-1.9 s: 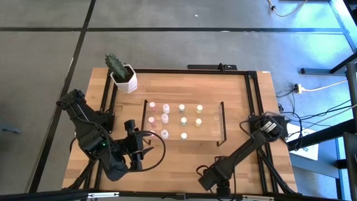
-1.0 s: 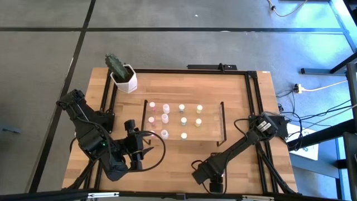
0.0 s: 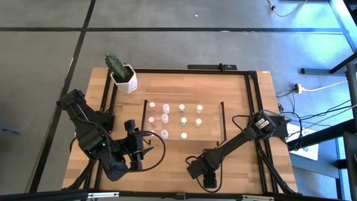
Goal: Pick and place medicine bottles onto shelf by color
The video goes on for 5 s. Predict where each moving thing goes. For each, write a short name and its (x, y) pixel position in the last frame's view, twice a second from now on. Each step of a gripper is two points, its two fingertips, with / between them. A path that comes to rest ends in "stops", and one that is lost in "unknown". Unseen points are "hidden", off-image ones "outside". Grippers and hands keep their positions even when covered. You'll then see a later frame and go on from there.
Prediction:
robot's left gripper: (152, 136)/(154, 147) (152, 136)/(154, 147) (152, 136)/(154, 147) (153, 143)/(154, 154) (168, 162)/(168, 173) (189, 172)/(187, 183) (203, 170)/(202, 180) (205, 169)/(205, 178) (209, 170)/(209, 180) (214, 166)/(213, 176) (210, 166)/(209, 176)
robot's right gripper: (209, 175)/(209, 170) (208, 174)/(207, 167) (206, 169)/(206, 162) (201, 161)/(201, 154) (203, 162)/(202, 154) (216, 161)/(215, 152) (223, 159)/(221, 150) (224, 162)/(222, 152) (223, 163)/(220, 154) stops

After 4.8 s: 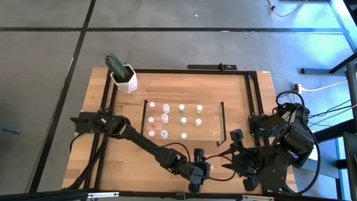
yellow medicine bottle: (207, 166) (207, 166) (207, 166) (207, 166) (207, 166) (207, 167) (207, 168) (207, 169) (207, 175) (210, 179) (209, 179)
robot's left gripper: (211, 166)/(210, 177) (208, 165)/(207, 175) (205, 165)/(205, 174) (206, 166)/(206, 175) (207, 164)/(207, 174) (205, 163)/(205, 172) (204, 165)/(205, 173) (204, 167)/(205, 172) (204, 174)/(204, 177) (207, 178)/(207, 181) (206, 179)/(206, 182)
robot's right gripper: (222, 165)/(219, 156) (222, 165)/(219, 156) (222, 165)/(219, 156) (222, 166)/(219, 156) (222, 167)/(219, 158) (222, 168)/(219, 158) (222, 168)/(219, 158) (222, 168)/(219, 158) (222, 168)/(219, 158) (221, 168)/(218, 158) (219, 173)/(216, 162)

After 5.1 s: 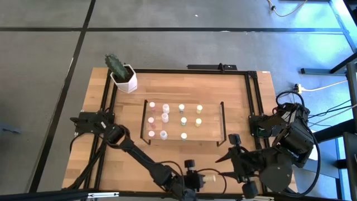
yellow medicine bottle: (208, 179) (207, 176) (205, 173) (204, 172) (204, 170) (205, 166) (204, 165) (204, 165) (205, 166) (204, 166) hidden
robot's left gripper: (205, 178)/(205, 181) (203, 173)/(204, 177) (201, 171)/(202, 175) (201, 171)/(202, 174) (201, 169)/(202, 173) (201, 165)/(202, 169) (201, 165)/(203, 169) (201, 164)/(202, 168) (201, 165)/(202, 169) (204, 162)/(206, 170) (199, 162)/(201, 170)
robot's right gripper: (218, 174)/(216, 163) (223, 177)/(219, 168) (225, 179)/(220, 170) (220, 176)/(215, 165) (215, 173)/(208, 161) (212, 171)/(206, 159) (210, 169)/(206, 159) (209, 168)/(207, 162) (209, 168)/(207, 162) (209, 168)/(207, 162) (215, 168)/(212, 162)

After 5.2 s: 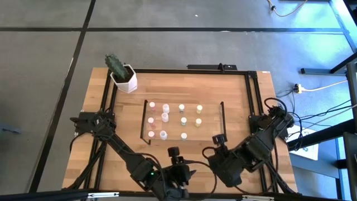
robot's left gripper: (194, 162)/(196, 170) (186, 164)/(188, 173) (184, 166)/(185, 174) (183, 165)/(185, 174) (179, 172)/(180, 181) (173, 178)/(174, 187) stops
robot's right gripper: (216, 164)/(214, 158) (212, 160)/(212, 154) (208, 154)/(209, 149) (218, 175)/(218, 170) (218, 184)/(219, 178) (214, 183)/(215, 178) (211, 179)/(212, 174) (210, 179)/(211, 173) (209, 178)/(211, 171) (208, 178)/(210, 171) (205, 177)/(205, 169)

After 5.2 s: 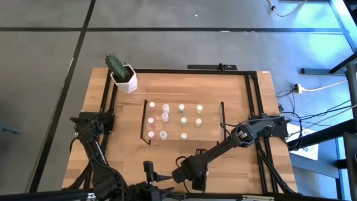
robot's left gripper: (173, 178)/(174, 187) (173, 178)/(174, 187) (173, 177)/(175, 186) (174, 176)/(176, 185) (174, 174)/(176, 184) (178, 169)/(180, 178) (180, 165)/(182, 174) stops
robot's right gripper: (204, 175)/(204, 168) (201, 169)/(201, 161) (208, 174)/(206, 165) (215, 175)/(213, 166) (217, 174)/(216, 166) (221, 175)/(219, 167) (220, 178)/(217, 170) (213, 178)/(210, 170) (213, 177)/(208, 169) (209, 179)/(204, 170) (209, 178)/(203, 169)

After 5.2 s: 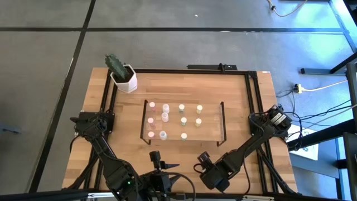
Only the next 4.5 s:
robot's right gripper: (208, 177)/(203, 169) (207, 175)/(204, 171) (206, 175)/(204, 171) (206, 176)/(203, 171) (201, 173)/(199, 168) (200, 160)/(199, 155) (198, 141)/(198, 136) (198, 138)/(198, 132) (199, 139)/(199, 132) (199, 138)/(199, 129)

